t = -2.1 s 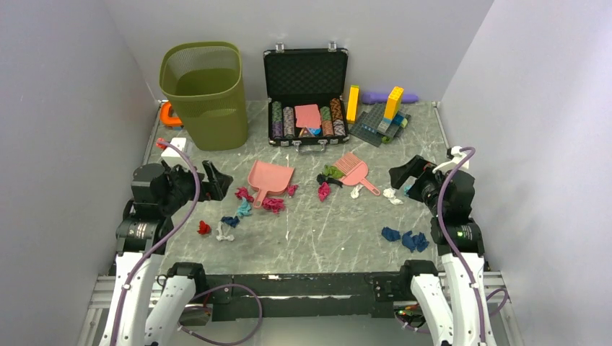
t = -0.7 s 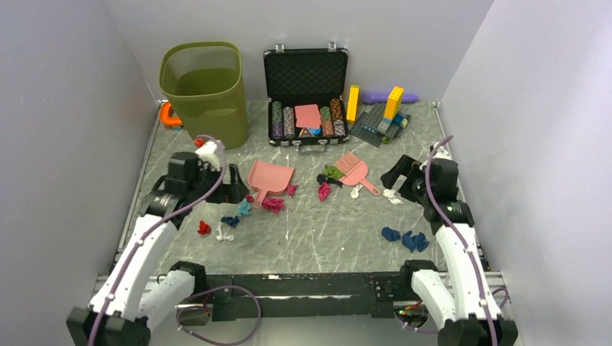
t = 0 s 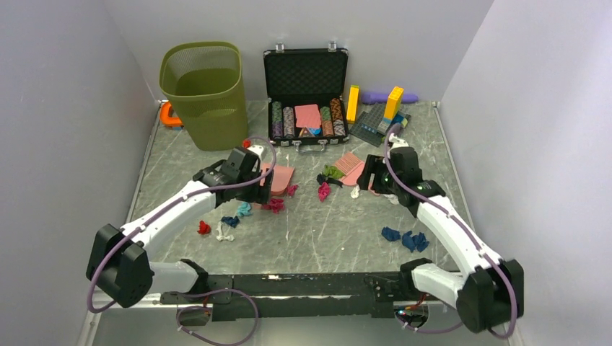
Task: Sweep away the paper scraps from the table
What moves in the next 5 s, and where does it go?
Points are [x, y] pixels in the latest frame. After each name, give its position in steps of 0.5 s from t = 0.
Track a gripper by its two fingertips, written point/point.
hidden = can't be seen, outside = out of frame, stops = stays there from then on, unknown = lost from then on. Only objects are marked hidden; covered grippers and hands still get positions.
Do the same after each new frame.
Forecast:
pink hand brush: [354, 171] [354, 171] [348, 174] [340, 179] [330, 180] [328, 184] [322, 185] [301, 177] [296, 164] stops
magenta paper scrap: [323, 192] [323, 192] [323, 192] [323, 192] [308, 198] stops
black paper scrap: [328, 181] [328, 181] [326, 181] [324, 183] [301, 190] [300, 190] [300, 190] hidden [300, 190] stops
green paper scrap: [333, 172] [333, 172] [329, 171] [322, 169] [304, 178] [301, 180] [301, 180] hidden hidden hidden hidden
small white paper scrap: [356, 191] [356, 191] [351, 195] [343, 200] hidden hidden hidden hidden hidden hidden hidden
robot's left gripper: [246, 194]/[269, 198] [244, 189]/[268, 194] [242, 188]/[266, 193] [244, 190]/[269, 195] [276, 175]/[300, 178] [306, 178]/[321, 174] [325, 179]/[325, 179] [294, 169]/[294, 169] [288, 159]/[288, 159] stops
robot's right gripper: [359, 180]/[378, 183] [364, 186]/[380, 186] [352, 182]/[360, 181] [346, 192]/[350, 191] [342, 196]/[346, 195] [337, 204]/[341, 202] [330, 208]/[340, 204] [320, 199]/[340, 196] [314, 181]/[318, 182] stops

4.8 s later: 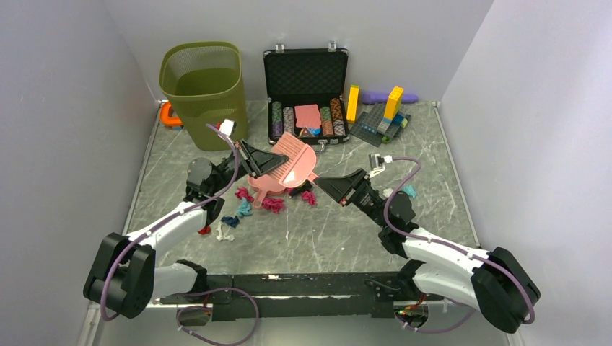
pink dustpan: [270, 181] [270, 181] [270, 181] [270, 181] [271, 182] [272, 182] [271, 175] [266, 155] [251, 155] [246, 164] [247, 165]
pink hand brush: [295, 162] [302, 166] [348, 165] [356, 180] [357, 181] [359, 187] [369, 191] [408, 193] [396, 187] [370, 177] [379, 193]
small white paper scrap: hidden hidden [339, 195] [339, 195] [339, 195] [339, 195] [339, 195] [339, 195] [339, 195] [323, 201] [320, 202]
white paper scrap: [392, 196] [392, 196] hidden hidden hidden hidden hidden [392, 196] [389, 195] [340, 201] [332, 203]
light blue paper scrap: [408, 191] [408, 191] hidden hidden hidden hidden hidden hidden hidden [317, 192] [317, 192]
robot's left gripper: [287, 157]/[287, 157] [283, 158]/[289, 156] [242, 171]/[266, 171] [248, 194]/[268, 198] [254, 187]/[273, 190] [257, 194]/[268, 195] [258, 195]/[264, 196] [257, 172]/[263, 173] [244, 179]/[251, 180] [240, 189]/[247, 189] [243, 188]/[250, 189]
robot's right gripper: [314, 179]/[314, 179] [319, 183]/[319, 183] [362, 183]/[363, 184] [368, 193]/[369, 194] [369, 194]/[370, 194] [368, 196]/[369, 196] [376, 197]/[377, 198] [403, 184]/[405, 184] [392, 184]/[394, 184] [355, 166]/[356, 165] [394, 196]/[395, 196]

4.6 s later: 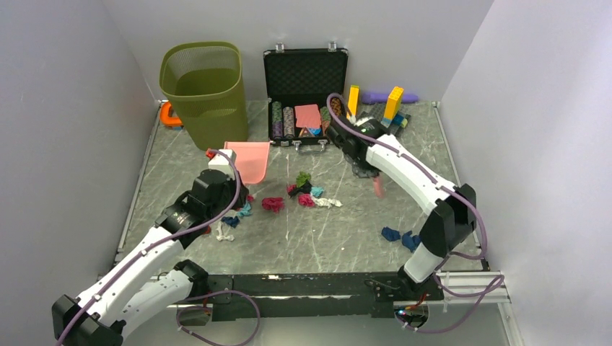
pink dustpan: [246, 165] [248, 165] [250, 164] [255, 168] [260, 172] [265, 176] [277, 177] [289, 177] [259, 167] [206, 150] [167, 134]
pink hand brush: [376, 182] [381, 198] [388, 218] [394, 217] [401, 215] [407, 214] [385, 203] [361, 191] [332, 194] [287, 217] [211, 215]
dark blue paper scrap: [390, 234] [390, 234] [390, 234] [369, 230] [348, 226] [328, 223] stops
dark blue paper scrap: [408, 241] hidden hidden hidden hidden [348, 220] [341, 216] [334, 212] hidden hidden [332, 210]
dark blue paper scrap: [421, 242] hidden hidden hidden hidden [406, 253] [376, 247] [344, 240] [334, 238] stops
robot's left gripper: [240, 190]/[247, 190] [243, 189]/[249, 189] [244, 190]/[250, 190] [247, 192]/[253, 193] [250, 195]/[257, 195] [255, 198]/[261, 200] [297, 214]/[302, 217] [287, 206]/[293, 210] [252, 200]/[259, 202] [202, 179]/[210, 180] [167, 166]/[177, 166]
robot's right gripper: [374, 176]/[375, 176] [398, 194]/[399, 194] [390, 217]/[391, 216] [351, 195]/[353, 195] [374, 194]/[376, 194] [412, 208]/[413, 209] [418, 232]/[419, 233] [369, 208]/[370, 209] [373, 200]/[374, 200] [307, 213]/[308, 213] [216, 204]/[217, 204]

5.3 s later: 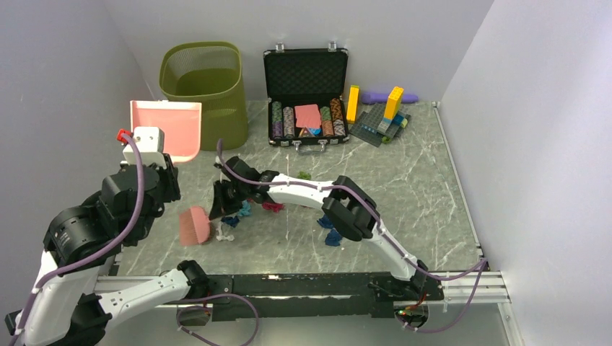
pink dustpan: [166, 135] [197, 146] [221, 160] [232, 169] [238, 170] [222, 165] [201, 162] [214, 171] [266, 202] [277, 225] [272, 237]
pink hand brush: [196, 225] [271, 192] [298, 175] [313, 230] [329, 245] [314, 197] [264, 204] [289, 192] [329, 169] [384, 197] [349, 191]
red paper scrap: hidden hidden [295, 197] [276, 208] [272, 212] [272, 212] [272, 212] [296, 205] [291, 213] stops
curled white paper scrap: [225, 233] [277, 215] [289, 212] [291, 211] [291, 211] [291, 211] [291, 211] [302, 210] [308, 208] stops
small navy paper scrap: [229, 221] [283, 200] [288, 197] [289, 197] [289, 197] [289, 197] [289, 197] hidden [296, 191] stops
light blue paper scrap: [244, 208] hidden [290, 183] [290, 183] [290, 183] [290, 183] hidden hidden [290, 182] stops
magenta paper scrap: hidden [272, 175] [283, 170] [285, 169] [285, 169] hidden hidden [285, 169] stops
large magenta paper scrap: [274, 205] [295, 199] [308, 200] [303, 195] hidden [301, 198] [303, 200] [307, 195] [309, 188] stops
magenta paper scrap: hidden [307, 200] [314, 200] [308, 200] hidden hidden [315, 202] [316, 200] [319, 197] [319, 197] [312, 198]
small white paper scrap: hidden [320, 202] [326, 199] hidden hidden hidden hidden [330, 194] [334, 193] [335, 193] [326, 194]
white paper scrap: hidden [334, 201] [337, 200] hidden hidden hidden hidden [340, 187] [340, 187] [340, 187] [333, 186]
dark blue paper scrap: [327, 222] [327, 222] [327, 222] hidden hidden hidden [329, 204] [330, 204] [332, 204] [333, 204] [324, 204]
dark blue paper scrap: hidden [332, 210] [332, 210] hidden hidden [338, 205] [338, 204] [339, 202] [343, 202] [343, 202] [333, 202]
dark blue paper scrap: [334, 238] [334, 238] [334, 238] [334, 238] [337, 236] [371, 214] [373, 212] [373, 212] [373, 212] [373, 212] [339, 209]
robot's left gripper: [167, 168]/[177, 168] [190, 178]/[199, 179] [209, 186]/[217, 187] [220, 194]/[228, 196] [225, 195]/[233, 197] [213, 192]/[221, 194] [196, 191]/[204, 191] [204, 196]/[213, 198] [244, 213]/[250, 217] [255, 234]/[261, 239] [248, 246]/[254, 250]
robot's right gripper: [210, 218]/[211, 218] [278, 192]/[279, 191] [304, 174]/[306, 174] [325, 227]/[327, 226] [334, 234]/[335, 233] [319, 192]/[320, 191] [273, 200]/[274, 199] [291, 192]/[293, 191] [327, 169]/[329, 169] [387, 192]/[389, 192] [349, 187]/[351, 187]

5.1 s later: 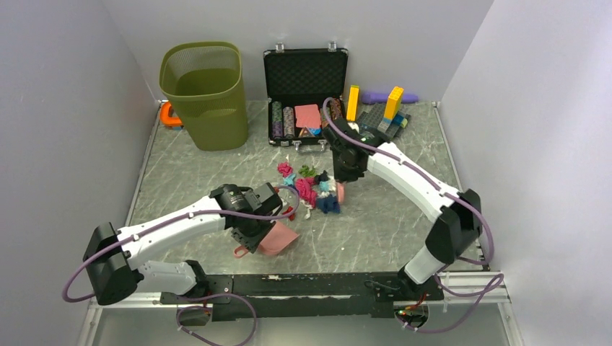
pink dustpan: [272, 239] [274, 238] [284, 232] [287, 223] [288, 210] [286, 191] [280, 162] [263, 109] [236, 73] [218, 59] [206, 52]
pink hand brush: [340, 189] [360, 178] [354, 186] [315, 185] [320, 175] [335, 162] [349, 158] [352, 160] [352, 164] [350, 166] [343, 168]
red paper scrap: [289, 212] hidden hidden hidden [288, 211] [285, 197] [277, 166] [259, 112] [230, 78] [213, 71] hidden
curled white paper scrap: [308, 209] [302, 213] [302, 213] [295, 212] hidden hidden [290, 143] [287, 119] hidden hidden hidden
light blue paper scrap: [290, 182] [290, 182] [290, 182] hidden hidden hidden [267, 186] stops
large magenta paper scrap: [304, 187] [303, 187] [304, 187] hidden [291, 205] [289, 192] [285, 162] [269, 108] [234, 71] [204, 63] hidden
small magenta paper scrap: [306, 182] [306, 182] [306, 182] hidden hidden hidden [280, 189] stops
magenta paper scrap: [311, 198] [309, 199] [308, 199] [300, 207] [295, 209] [291, 196] [287, 166] [271, 114] [237, 76] [208, 66] hidden
black paper scrap: [320, 178] [320, 178] [320, 178] hidden hidden hidden [300, 187] stops
green paper scrap: [307, 172] [307, 172] [306, 172] [295, 169] [295, 174] stops
small white paper scrap: [324, 194] [321, 196] [321, 196] [307, 198] [303, 201] [300, 186] [296, 152] [279, 97] [243, 64] [214, 63] hidden
white paper scrap: [332, 185] [332, 185] [331, 186] [311, 195] stops
light blue paper scrap: [324, 186] [323, 186] [322, 187] [308, 199] [302, 196] [299, 197] [298, 204] stops
robot's left gripper: [248, 246]/[254, 251] [250, 245]/[256, 250] [260, 239]/[265, 244] [262, 232]/[267, 236] [263, 225]/[268, 229] [261, 220]/[267, 225] [257, 189]/[264, 193] [255, 128]/[263, 131] [233, 92]/[238, 90] [225, 88]/[224, 82] [217, 75]/[214, 70]
robot's right gripper: [343, 181]/[345, 181] [361, 171]/[362, 171] [345, 177]/[347, 177] [311, 183]/[312, 182] [311, 182]/[312, 181] [352, 155]/[354, 154] [361, 161]/[363, 161] [359, 166]/[360, 165] [359, 168]/[360, 168] [358, 170]/[359, 170] [354, 171]/[355, 171]

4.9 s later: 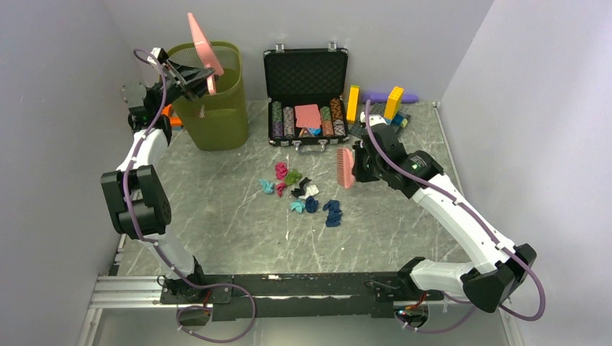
pink dustpan: [206, 52] [210, 54] [203, 89] [203, 154] [195, 170] [238, 185] [266, 216] [282, 225] [288, 225] [289, 222] [290, 219]
pink hand brush: [347, 167] [325, 169] [274, 170] [252, 171] [298, 172] [326, 159] [331, 152] [322, 159] [312, 166] [307, 188] [303, 179]
light blue paper scrap: [267, 186] [267, 186] [267, 186] [267, 186] [290, 190] [294, 186] [295, 185] [295, 185] hidden hidden hidden
magenta paper scrap: [281, 171] [281, 171] hidden [281, 171] hidden [302, 172] [302, 172] [302, 172] [302, 172] hidden hidden
small magenta paper scrap: [280, 189] [280, 189] [280, 189] [280, 189] [296, 193] [300, 194] [301, 194] [301, 194] hidden [295, 215] [297, 213]
black paper scrap: [300, 187] [300, 187] [300, 187] [300, 187] [306, 192] [311, 194] [312, 194] [312, 194] [312, 194] [307, 211] [308, 213]
green paper scrap: [294, 178] [294, 178] [294, 178] [294, 178] [307, 181] [311, 182] [312, 183] [312, 183] [310, 184] [301, 205] hidden
white paper scrap: [310, 192] [310, 192] [310, 192] [310, 192] [314, 193] [318, 195] [319, 195] [319, 195] [319, 195] [315, 204] [313, 204]
light blue paper scrap: [297, 205] [297, 205] [297, 205] [297, 205] [297, 205] [297, 205] [297, 205] [297, 205] [300, 205] [295, 220] [292, 222]
dark blue paper scrap: [311, 205] [311, 205] [311, 205] [311, 205] [315, 205] [319, 206] [319, 206] [319, 206] [319, 206] [322, 214] [322, 215]
robot's left gripper: [217, 76]/[214, 70] [221, 81]/[219, 77] [212, 120]/[216, 118] [208, 183]/[213, 180] [199, 198]/[205, 194] [231, 207]/[238, 206] [247, 231]/[254, 233] [258, 240]/[265, 244] [267, 236]/[273, 240] [266, 231]/[272, 235] [270, 228]/[275, 232]
robot's right gripper: [355, 171]/[356, 170] [338, 171]/[340, 171] [288, 168]/[289, 168] [263, 168]/[264, 169] [304, 170]/[305, 171] [333, 161]/[335, 162] [340, 154]/[341, 154] [324, 153]/[325, 153] [315, 164]/[315, 163] [303, 183]/[303, 182] [309, 178]/[310, 177]

